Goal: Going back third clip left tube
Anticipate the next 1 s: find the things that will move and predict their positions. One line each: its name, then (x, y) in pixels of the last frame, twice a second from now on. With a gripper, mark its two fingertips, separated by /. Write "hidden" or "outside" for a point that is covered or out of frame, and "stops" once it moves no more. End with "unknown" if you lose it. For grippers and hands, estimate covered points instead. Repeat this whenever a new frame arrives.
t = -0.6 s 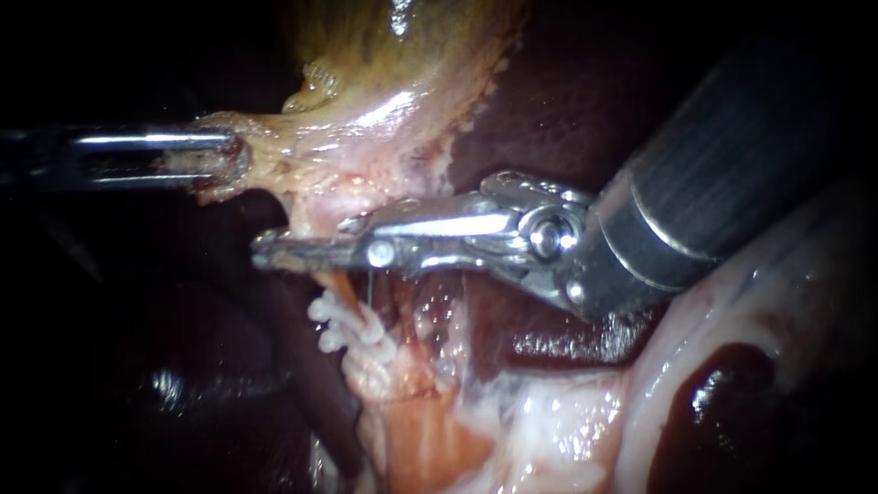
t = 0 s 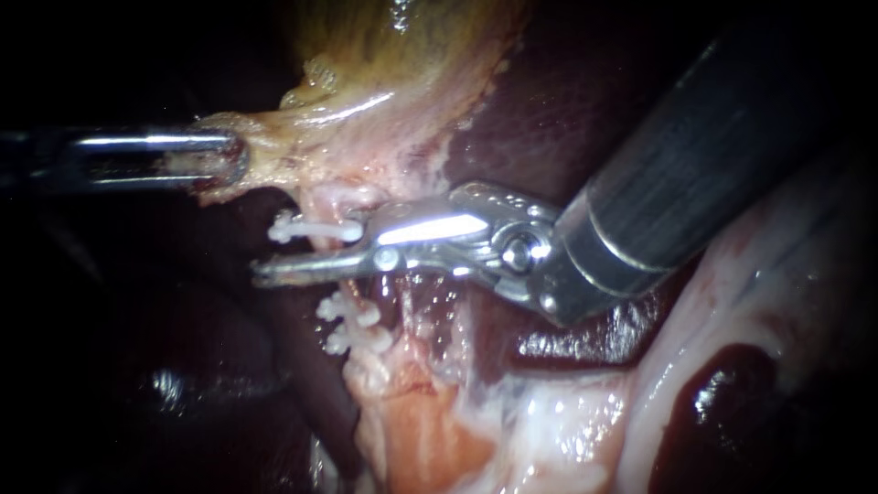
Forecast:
right gripper: (276, 226)/(254, 276) (310, 222)/(311, 290) (468, 239)/(468, 327)

